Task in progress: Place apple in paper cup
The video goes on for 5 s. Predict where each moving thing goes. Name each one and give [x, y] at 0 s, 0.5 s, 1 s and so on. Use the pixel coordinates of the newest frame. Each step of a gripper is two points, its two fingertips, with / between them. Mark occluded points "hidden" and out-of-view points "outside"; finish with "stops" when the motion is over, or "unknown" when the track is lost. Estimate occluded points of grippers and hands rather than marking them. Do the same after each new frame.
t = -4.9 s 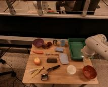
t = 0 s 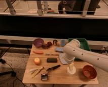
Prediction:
robot's right gripper: [70, 69]/[62, 58] [69, 67]/[60, 57] [65, 67]/[56, 57] [60, 65]/[52, 56] [57, 65]/[49, 56] [54, 64]/[46, 56] [53, 64]/[45, 56] [46, 65]/[37, 57] [43, 65]/[33, 58] [40, 65]/[30, 58] [39, 65]/[29, 59]

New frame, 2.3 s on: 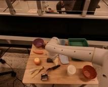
robot's right gripper: [56, 64]/[48, 56] [54, 63]/[46, 56] [49, 64]/[40, 57] [44, 65]/[34, 58] [41, 65]/[32, 58] [39, 65]/[29, 59] [40, 65]/[31, 59] [40, 66]/[31, 60] [42, 67]/[33, 60] [41, 67]/[33, 60] [41, 67]/[34, 61]

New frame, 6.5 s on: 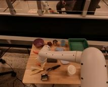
red-yellow apple: [39, 63] [40, 63] [40, 63] [40, 63] [39, 63] [39, 63] [45, 64] [51, 64] [56, 65] [60, 65] [64, 66]
robot's right gripper: [43, 68]/[34, 61] [43, 67]/[35, 60] [42, 67]/[34, 60] [42, 65]/[33, 58] [41, 65]/[35, 60] [38, 64]/[37, 63] [40, 65]/[39, 64] [48, 66]/[48, 65] [56, 65]/[55, 64] [61, 66]/[60, 65] [64, 66]/[64, 65]

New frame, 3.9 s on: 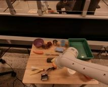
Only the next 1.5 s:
red-yellow apple: [56, 65] [59, 65] [63, 66] [67, 66]
robot's right gripper: [55, 65]/[54, 64] [60, 66]/[60, 65] [64, 66]/[63, 65] [66, 66]/[66, 65]

